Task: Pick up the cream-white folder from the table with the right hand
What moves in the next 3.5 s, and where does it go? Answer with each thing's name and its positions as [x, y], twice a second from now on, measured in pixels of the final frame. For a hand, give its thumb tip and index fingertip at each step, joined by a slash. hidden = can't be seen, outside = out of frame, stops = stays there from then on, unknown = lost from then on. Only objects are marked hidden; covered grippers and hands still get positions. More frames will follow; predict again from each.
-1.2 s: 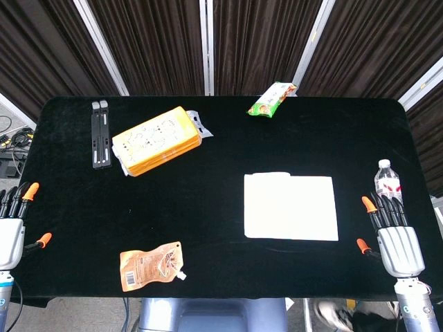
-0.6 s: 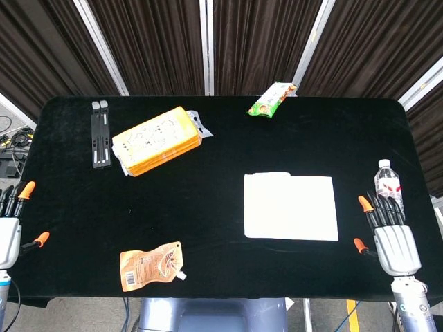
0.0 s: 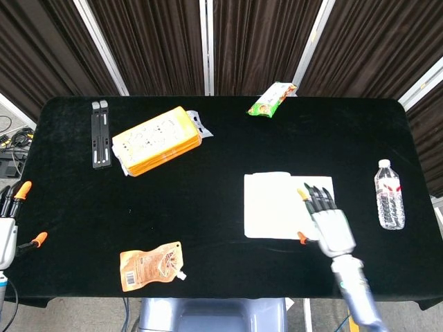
cream-white folder: [291, 207] [291, 207] [291, 207] [291, 207] [290, 206] [291, 204] [295, 201] [309, 194]
right robot hand: [299, 232]/[298, 190] [266, 232]/[264, 194] [264, 237]/[262, 201] [267, 238]/[267, 203] [264, 237]/[264, 201] [267, 234]/[267, 198] [270, 226]/[274, 191] [280, 212]/[291, 181]

